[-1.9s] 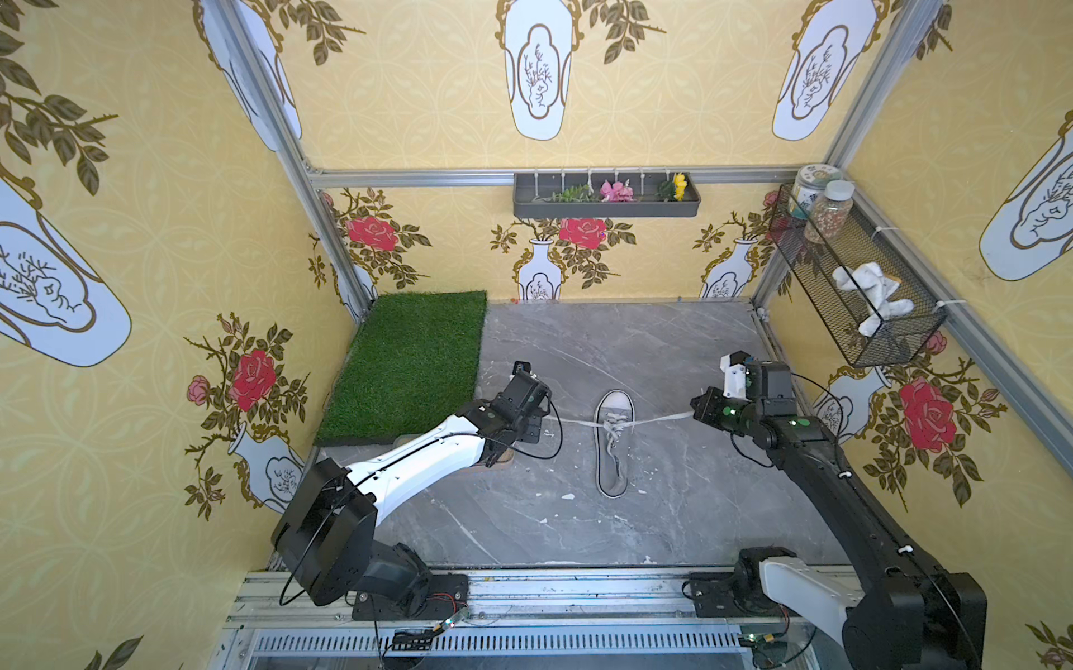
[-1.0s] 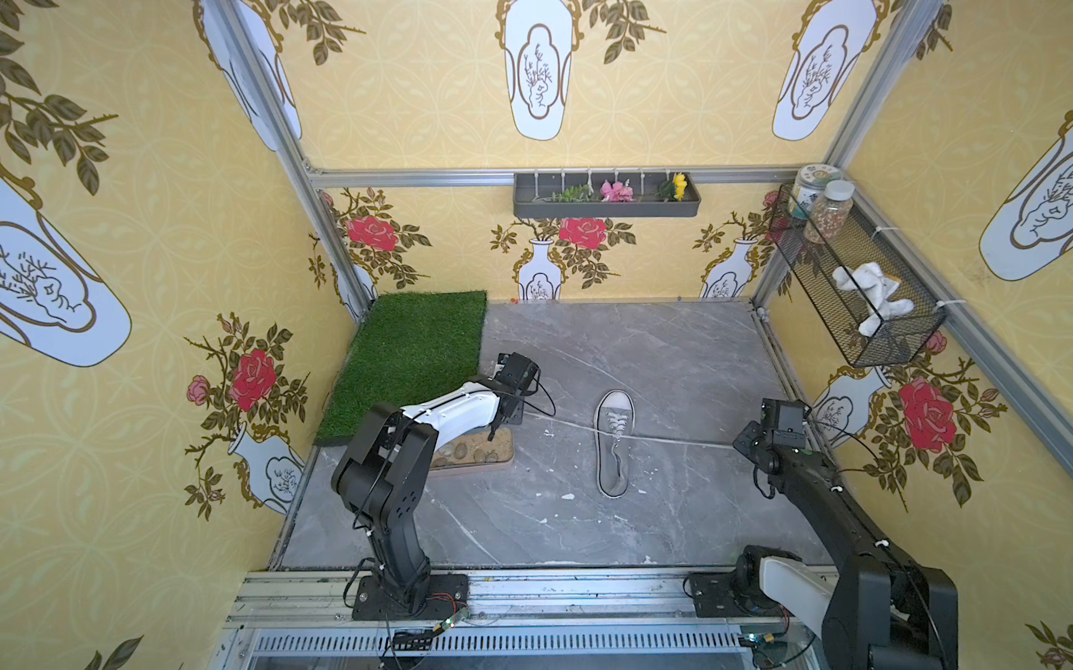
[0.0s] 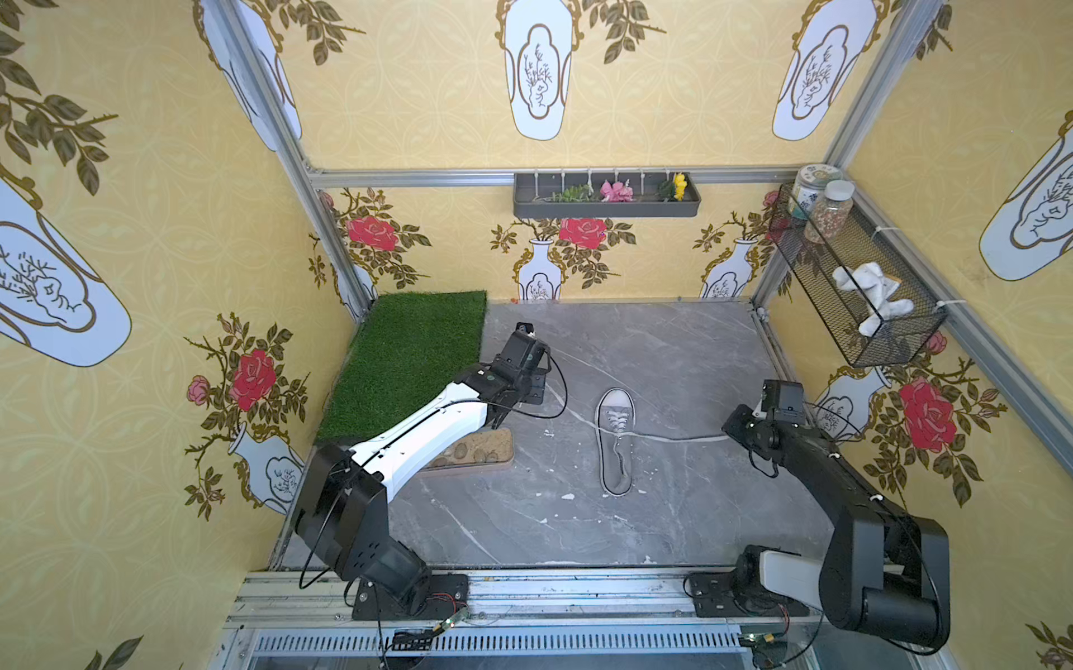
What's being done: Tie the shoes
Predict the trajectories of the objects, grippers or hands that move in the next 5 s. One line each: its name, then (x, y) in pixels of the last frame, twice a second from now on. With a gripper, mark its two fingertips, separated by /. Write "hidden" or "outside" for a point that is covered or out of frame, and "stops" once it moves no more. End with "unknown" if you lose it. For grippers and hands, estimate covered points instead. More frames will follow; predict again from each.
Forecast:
robot's left gripper: (524, 378)/(524, 378) (529, 390)/(530, 390) (537, 382)/(537, 382) (542, 377)/(542, 377) (542, 379)/(542, 380) (539, 405)/(539, 405) (568, 432)/(582, 437) (595, 397)/(609, 407) (604, 388)/(613, 404) stops
robot's right gripper: (735, 427)/(735, 427) (734, 420)/(751, 431) (616, 429)/(633, 422) (591, 432)/(603, 422) (587, 423)/(592, 419) (613, 410)/(613, 410) stops

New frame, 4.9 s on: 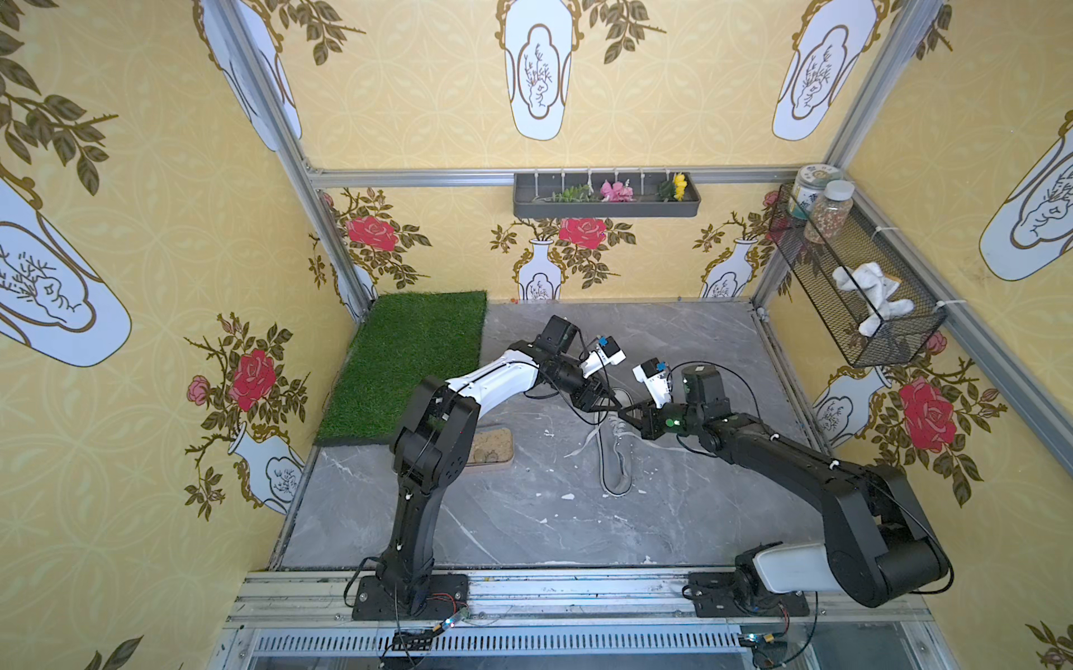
robot's right gripper: (619, 414)/(620, 413) (619, 414)/(619, 414) (619, 414)/(619, 414) (616, 420)/(622, 417) (608, 432)/(622, 424) (609, 422)/(620, 417) (610, 423)/(620, 419) (649, 432)/(669, 434) (724, 439)/(744, 453) (715, 443)/(729, 453) (714, 446)/(721, 451)

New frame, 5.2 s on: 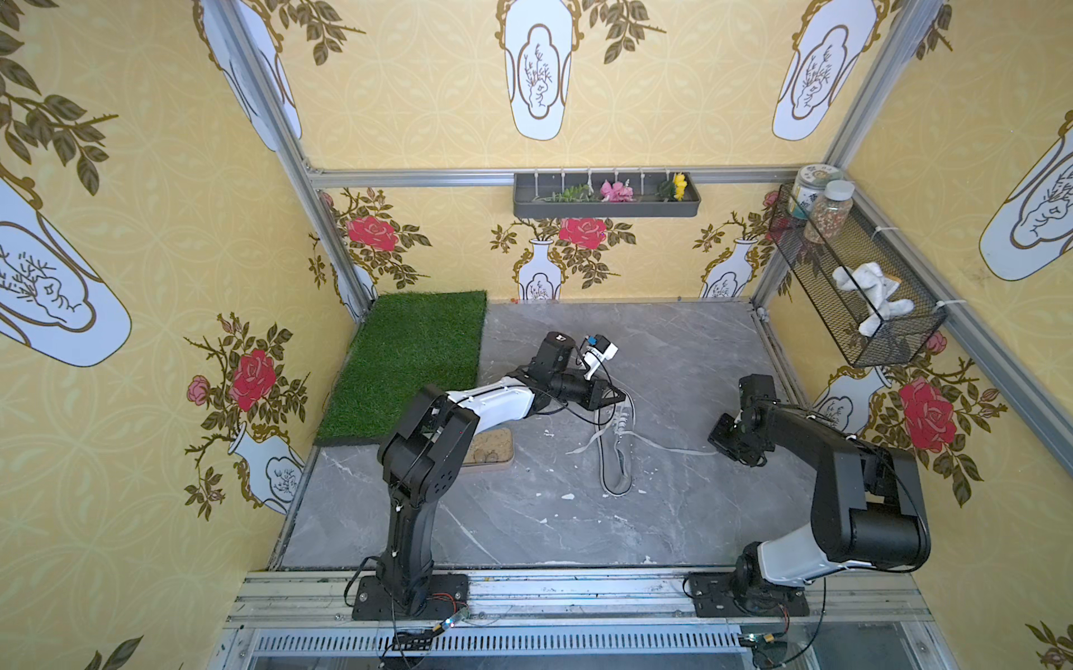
robot's left gripper: (623, 395)/(623, 395) (624, 400)/(625, 400) (629, 407)/(629, 408) (631, 415)/(631, 415) (629, 415)/(629, 416) (625, 409)/(625, 410) stops
robot's right gripper: (717, 448)/(718, 448) (694, 386)/(694, 387) (623, 362)/(624, 362) (581, 379)/(581, 379) (589, 403)/(593, 407) (637, 387)/(644, 393) (629, 425)/(638, 423) (616, 423)/(627, 418) stops

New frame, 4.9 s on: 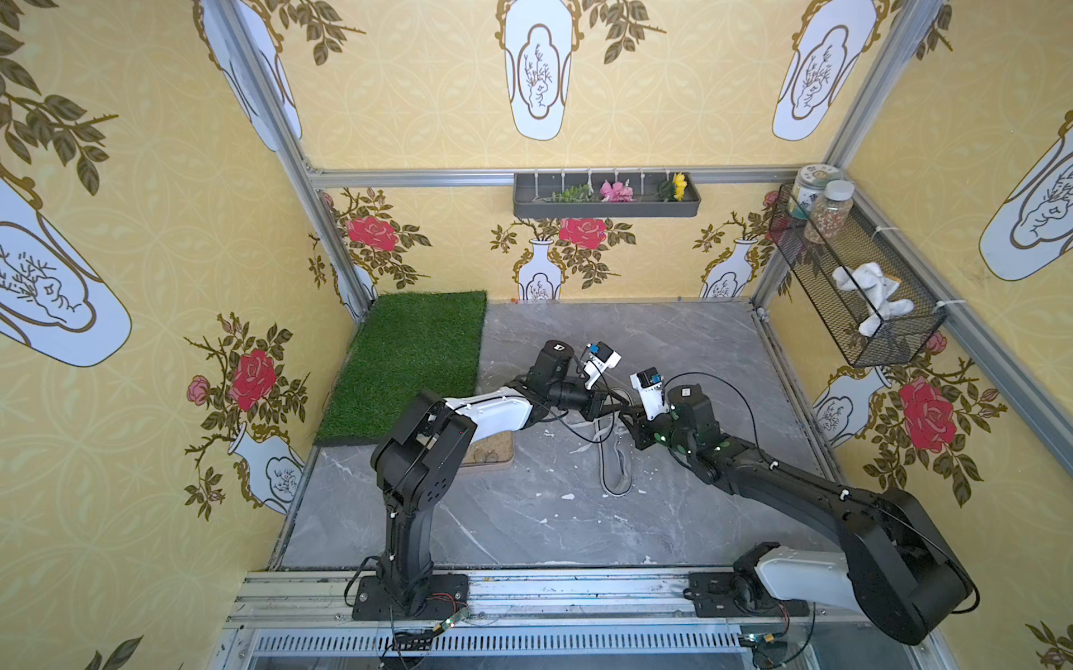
robot's left gripper: (627, 402)/(627, 402) (628, 401)/(629, 401) (628, 402)/(628, 402) (628, 401)/(628, 402) (616, 394)/(626, 399) (564, 387)/(584, 389) (550, 409)/(568, 412) (556, 412)/(568, 415) (564, 413)/(565, 413) (577, 403)/(578, 403) (601, 412)/(602, 412)

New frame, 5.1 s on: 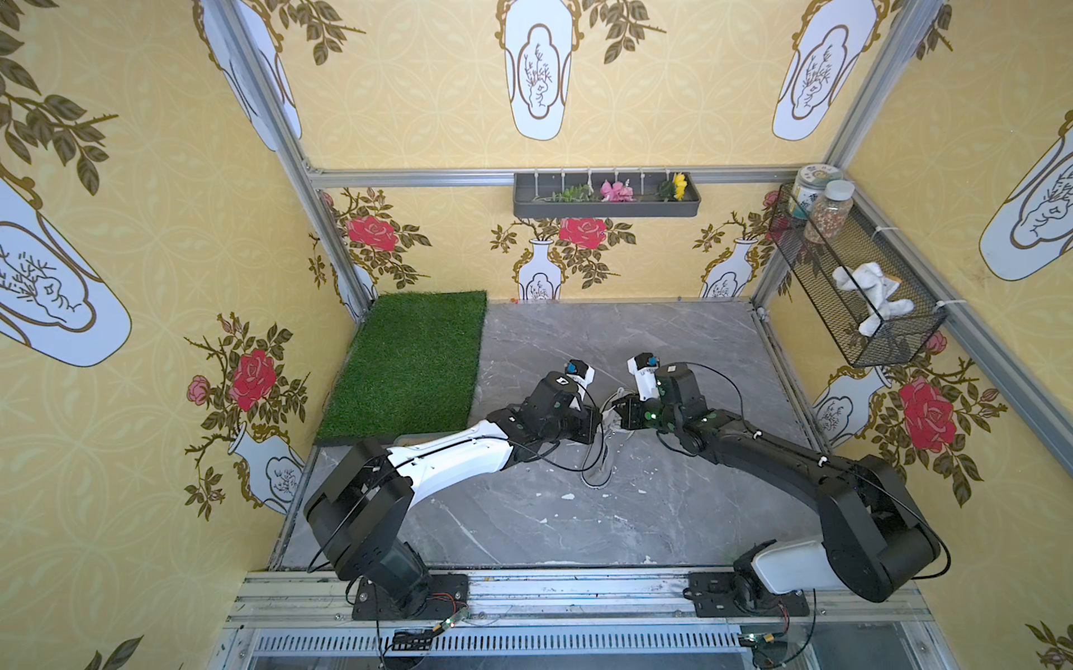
robot's left gripper: (600, 415)/(600, 415) (608, 435)/(608, 435) (629, 458)/(629, 459) (632, 460)/(640, 466) (613, 457)/(629, 471) (577, 412)/(594, 416) (593, 400)/(609, 400) (600, 397)/(614, 396) (608, 400)/(613, 399) stops
robot's right gripper: (614, 404)/(614, 404) (613, 403)/(613, 403) (609, 406)/(609, 406) (613, 407)/(613, 407) (610, 409)/(610, 409) (610, 415)/(610, 415) (606, 414)/(606, 414) (603, 413)/(603, 413) (602, 413)/(603, 412) (602, 416)/(608, 413) (628, 422)/(642, 420)

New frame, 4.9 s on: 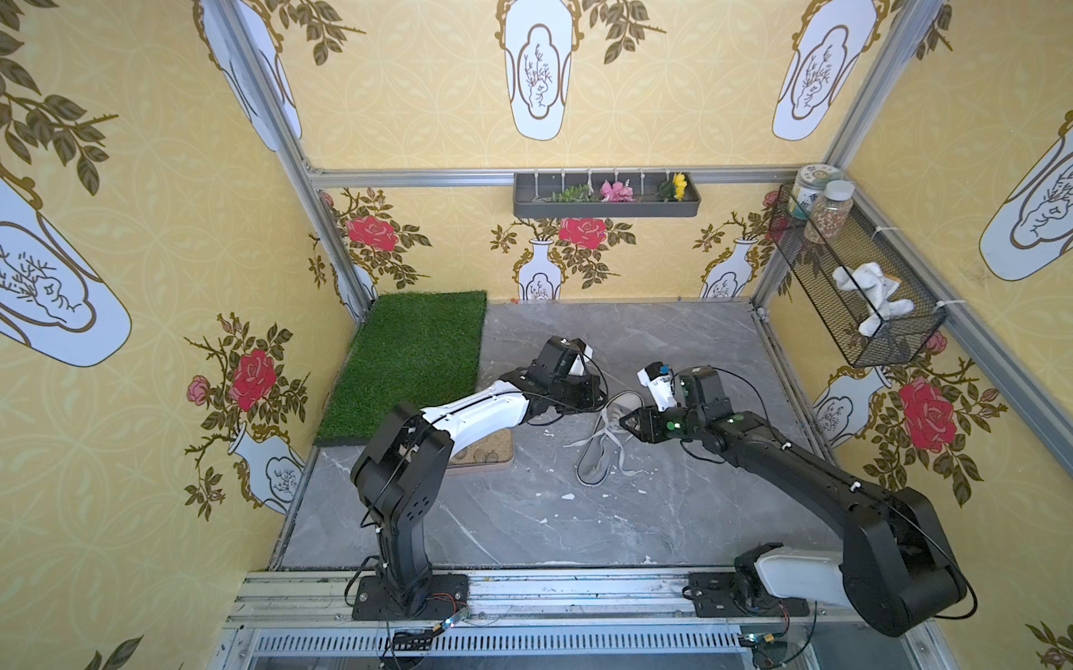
robot's left gripper: (605, 397)/(605, 397) (609, 400)/(609, 400) (611, 402)/(611, 402) (609, 402)/(610, 402) (609, 406)/(610, 406) (613, 406)/(613, 406) (606, 408)/(608, 409) (608, 410)/(612, 412) stops

